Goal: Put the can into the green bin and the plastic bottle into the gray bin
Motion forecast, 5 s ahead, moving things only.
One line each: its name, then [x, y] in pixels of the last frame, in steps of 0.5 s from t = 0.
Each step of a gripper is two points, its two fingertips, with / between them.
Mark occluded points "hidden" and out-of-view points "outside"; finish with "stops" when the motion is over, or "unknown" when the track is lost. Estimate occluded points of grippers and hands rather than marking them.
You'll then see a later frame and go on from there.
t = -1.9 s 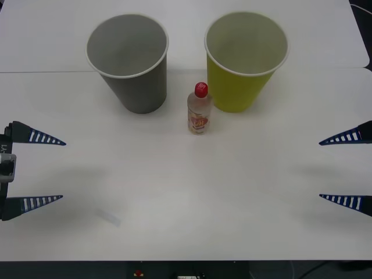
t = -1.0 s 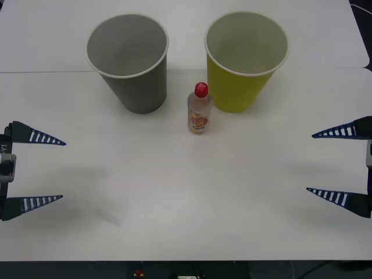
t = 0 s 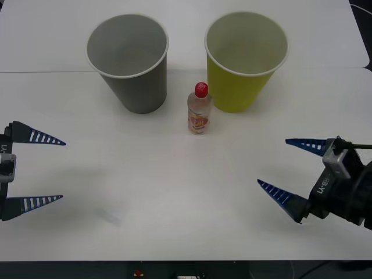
clear plastic bottle with red cap: [199, 110] [199, 110] [199, 110] [199, 110] [199, 110] [199, 110] [199, 110] [200, 109] [204, 112] [208, 122] [208, 129]
robot's right gripper: [259, 178]/[285, 142] [235, 165]/[268, 141] [220, 151]/[254, 134] [200, 141]/[233, 127] [185, 133]/[219, 123] [180, 119]/[214, 111] [180, 112]/[214, 105] [192, 109]/[203, 107] [197, 109]/[202, 107] [201, 125]/[207, 122] [197, 131]/[201, 126]

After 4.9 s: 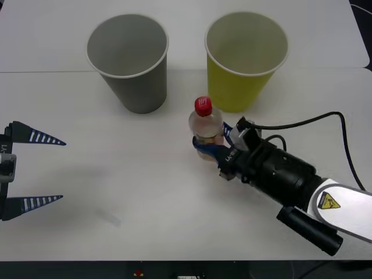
clear plastic bottle with red cap: [207, 130] [217, 124] [224, 112] [219, 78] [196, 41] [166, 18] [134, 9] [129, 30] [124, 52] [120, 69] [121, 68]
robot's right gripper: [197, 132]/[201, 126] [198, 130]/[202, 124] [217, 123]/[220, 117] [206, 88]/[210, 84] [184, 48]/[188, 44] [151, 18]/[156, 15] [117, 7]/[122, 4] [106, 16]/[113, 11] [88, 23]/[122, 4] [115, 13]/outside [165, 38]/[186, 9]

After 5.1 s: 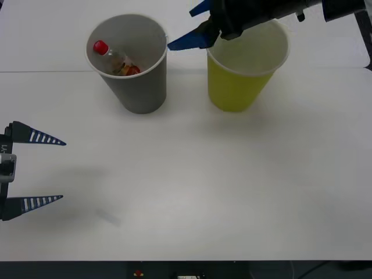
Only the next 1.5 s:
robot's right gripper: [173, 43]/[193, 13] [237, 78]/[244, 37] [279, 109]/[283, 64] [304, 140]/[308, 95]

